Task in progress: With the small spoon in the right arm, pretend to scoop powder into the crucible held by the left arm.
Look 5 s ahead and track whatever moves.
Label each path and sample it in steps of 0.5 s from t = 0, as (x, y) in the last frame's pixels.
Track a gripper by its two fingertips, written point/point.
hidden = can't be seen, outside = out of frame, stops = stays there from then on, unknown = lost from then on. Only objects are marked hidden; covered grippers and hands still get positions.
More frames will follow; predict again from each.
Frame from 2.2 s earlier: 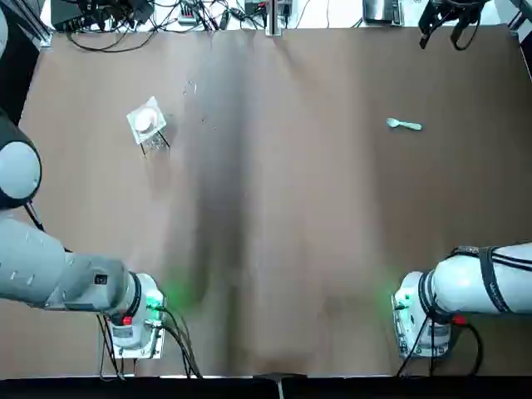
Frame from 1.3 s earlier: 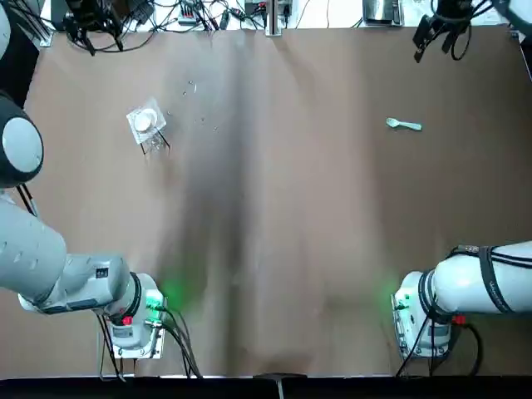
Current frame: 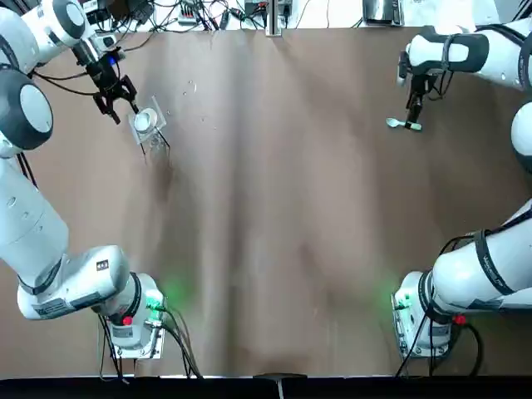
small white crucible: (143, 122) (143, 122) (144, 122) (144, 122) (145, 121) (145, 121) (145, 121) (145, 121) (147, 117) (163, 106) (203, 93)
small pale green spoon: (403, 125) (403, 125) (403, 125) (403, 125) (403, 124) (400, 127) (379, 136) (343, 143) (312, 150) (299, 150) (305, 145)
left gripper: (118, 123)/(137, 112) (125, 130)/(138, 121) (129, 132)/(139, 124) (133, 131)/(140, 125) (134, 128)/(141, 122) (135, 124)/(142, 119) (136, 123)/(143, 119) (137, 124)/(143, 120) (139, 120)/(143, 118) (153, 110)/(157, 107) (194, 96)/(198, 93)
right gripper: (407, 128)/(410, 119) (410, 131)/(412, 123) (411, 131)/(413, 124) (412, 130)/(413, 124) (412, 128)/(413, 123) (408, 132)/(409, 127) (383, 140)/(385, 136) (345, 148)/(348, 144) (313, 154)/(316, 151) (299, 154)/(302, 153) (304, 150)/(308, 150)

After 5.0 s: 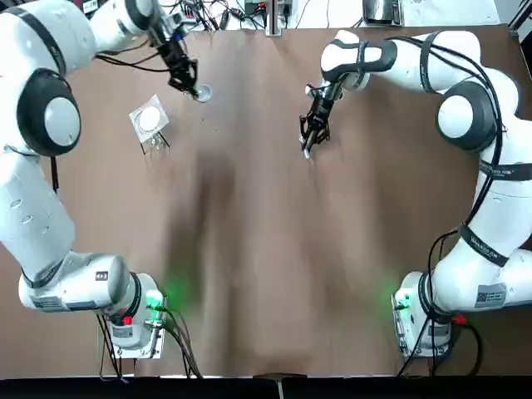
small white crucible: (203, 93) (226, 91) (250, 88) (267, 97) (274, 98) (274, 95) (272, 93) (255, 80) (214, 85) (172, 92) (155, 104)
small pale green spoon: (305, 145) (308, 121) (311, 96) (285, 101) (273, 105) (272, 106) (278, 98) (312, 90) (351, 101) (391, 113) (400, 114)
left gripper: (194, 96)/(198, 93) (219, 95)/(222, 92) (244, 94)/(247, 91) (260, 104)/(263, 99) (266, 105)/(270, 101) (267, 102)/(270, 98) (265, 100)/(268, 96) (248, 87)/(251, 84) (207, 92)/(211, 89) (164, 98)/(168, 94) (147, 110)/(152, 107)
right gripper: (304, 150)/(308, 150) (308, 127)/(312, 125) (311, 103)/(316, 101) (284, 106)/(289, 105) (270, 110)/(275, 111) (266, 111)/(271, 113) (274, 100)/(278, 104) (312, 91)/(316, 95) (353, 104)/(356, 103) (395, 118)/(397, 112) (406, 118)/(407, 112)

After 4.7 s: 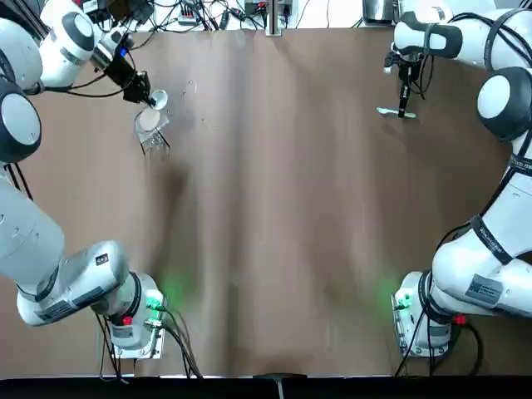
small white crucible: (158, 100) (152, 108) (149, 115) stops
left gripper: (151, 106)/(155, 102) (144, 114)/(149, 111) (141, 121)/(145, 118) (133, 93)/(146, 94) (126, 65)/(146, 70) (119, 38)/(147, 46) (116, 27)/(143, 25) (117, 26)/(147, 22) stops
right gripper: (401, 117)/(402, 111) (410, 119)/(411, 113) (408, 121)/(410, 115) (413, 119)/(415, 110) (418, 116)/(419, 106) (423, 112)/(424, 101) (421, 92)/(426, 84) (417, 69)/(420, 57) (411, 47)/(428, 34) (414, 39)/(441, 32) (424, 37)/(453, 32)

